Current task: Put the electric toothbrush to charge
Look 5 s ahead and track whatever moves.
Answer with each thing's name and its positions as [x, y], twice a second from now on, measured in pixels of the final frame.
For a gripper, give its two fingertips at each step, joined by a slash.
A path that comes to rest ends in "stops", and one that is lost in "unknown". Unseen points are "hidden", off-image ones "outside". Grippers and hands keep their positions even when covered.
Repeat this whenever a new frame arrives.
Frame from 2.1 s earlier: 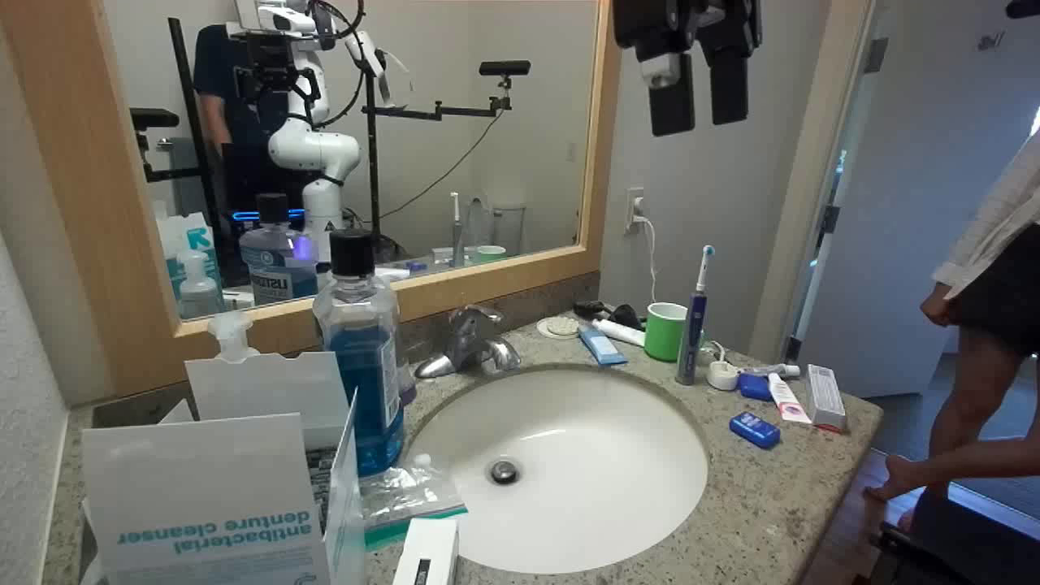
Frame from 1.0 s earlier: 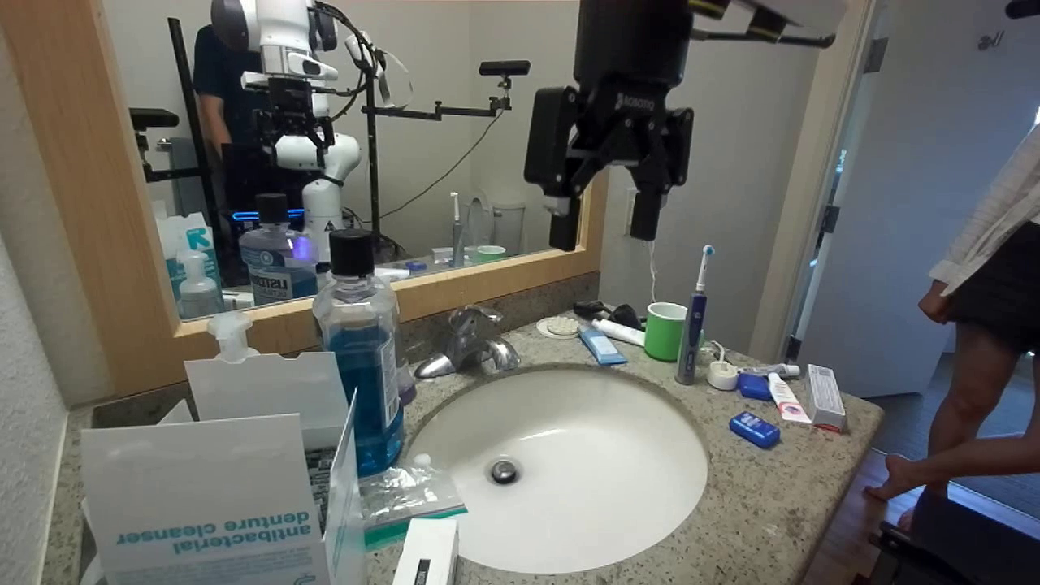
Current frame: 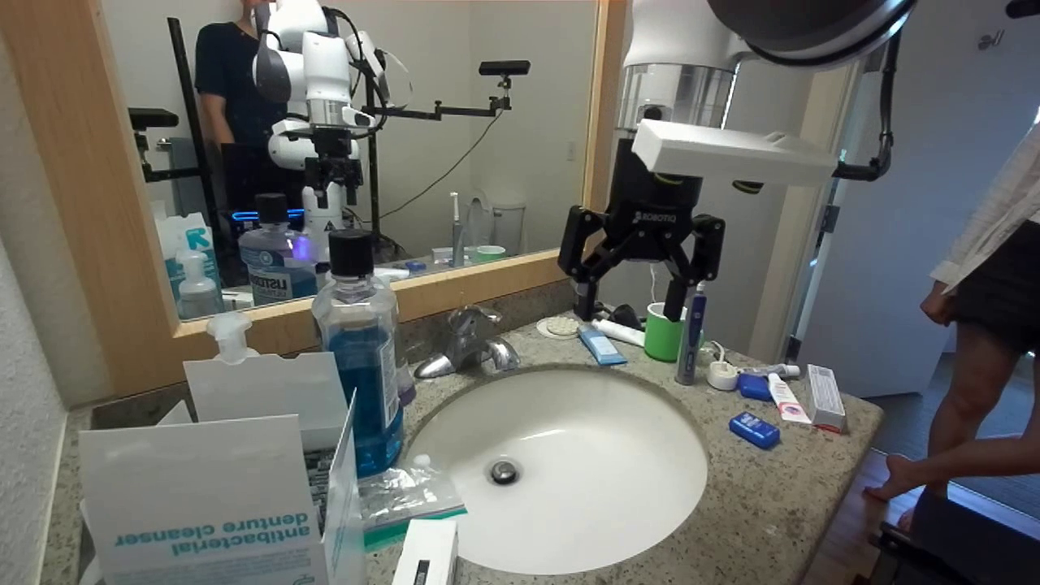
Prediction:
gripper: [665, 318]/[586, 318] [681, 316]/[603, 311] [692, 320]/[616, 314] [691, 321]/[615, 315] [688, 313]/[618, 303] [709, 321]/[641, 311] [720, 321]/[654, 314] [720, 323]/[656, 317] [724, 325]/[662, 318] [726, 317]/[665, 312] [724, 311]/[664, 310]

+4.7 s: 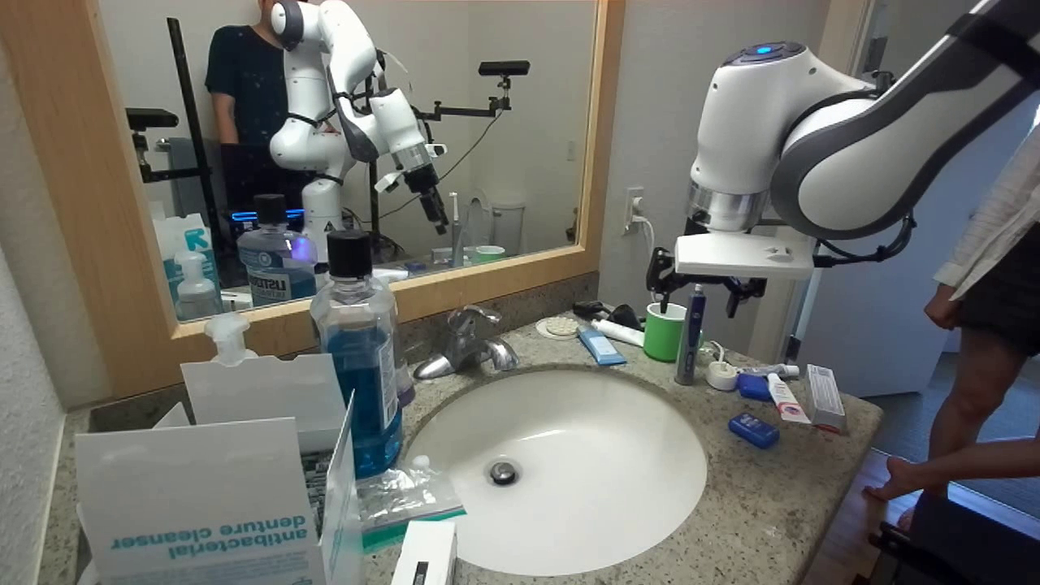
gripper: [726, 313]/[665, 310] [723, 312]/[663, 312] [717, 311]/[659, 312] [711, 314]/[660, 315] [711, 309]/[655, 309] [695, 310]/[667, 310] [693, 310]/[676, 310] [695, 310]/[678, 309] [698, 309]/[681, 308] [696, 304]/[678, 303] [706, 289]/[688, 288]

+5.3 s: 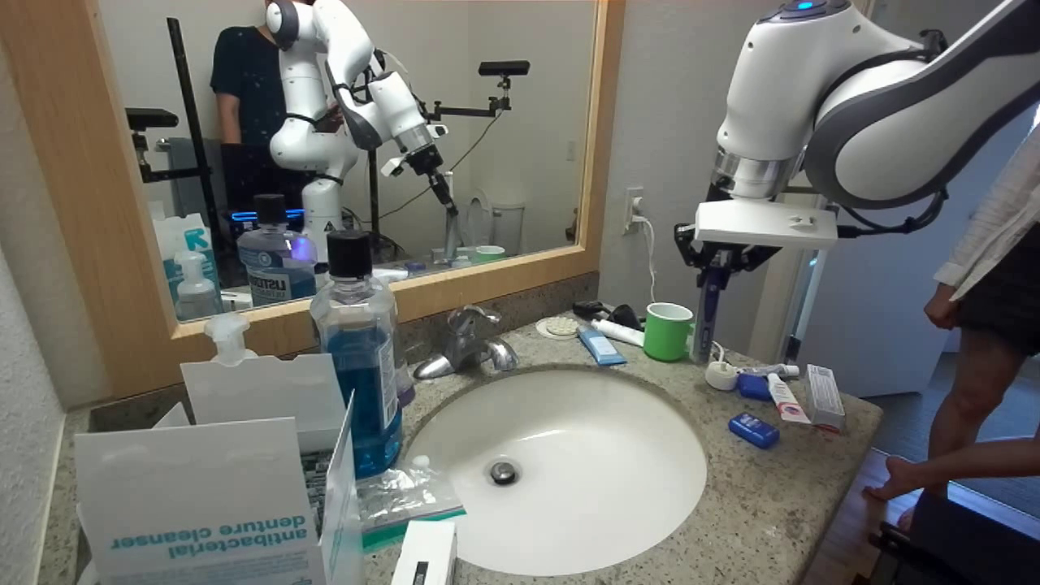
blue electric toothbrush: [710, 299] [726, 296] [741, 292] [744, 294] [743, 297] [741, 302] stops
gripper: [718, 285]/[700, 283] [738, 279]/[719, 277] [751, 278]/[732, 275] [756, 279]/[737, 276] [754, 282]/[735, 280] [753, 287]/[734, 284] [754, 283]/[735, 280] [752, 279]/[734, 276] [751, 290]/[732, 287] stops

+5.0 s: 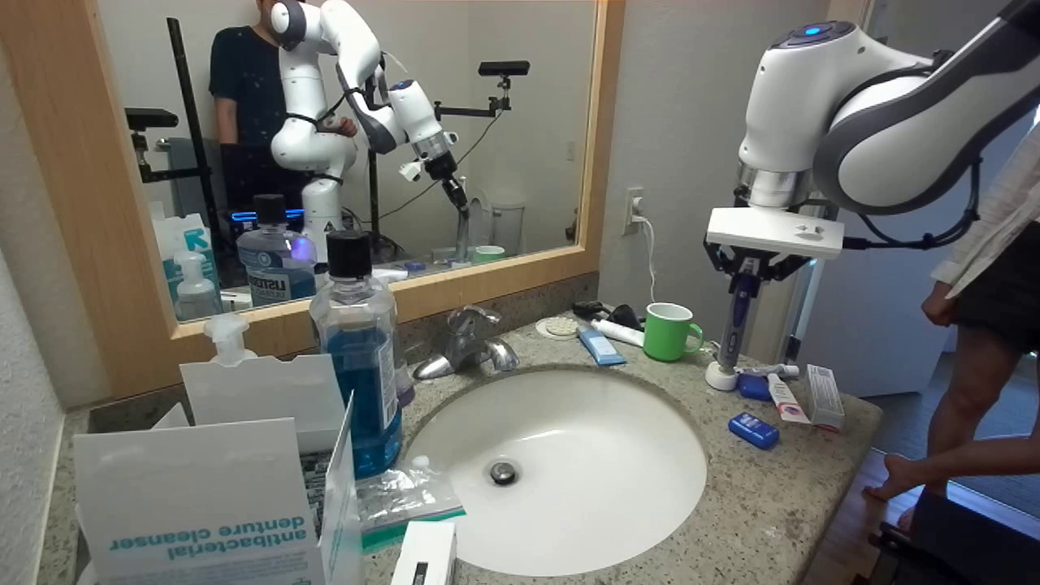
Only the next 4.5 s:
gripper: [751, 293]/[732, 290] [749, 293]/[731, 290] [746, 293]/[728, 290] [746, 296]/[728, 293] [746, 298]/[728, 295] [760, 296]/[717, 290] [765, 303]/[703, 295] [753, 325]/[688, 317] [745, 337]/[676, 342] [768, 325]/[707, 353]

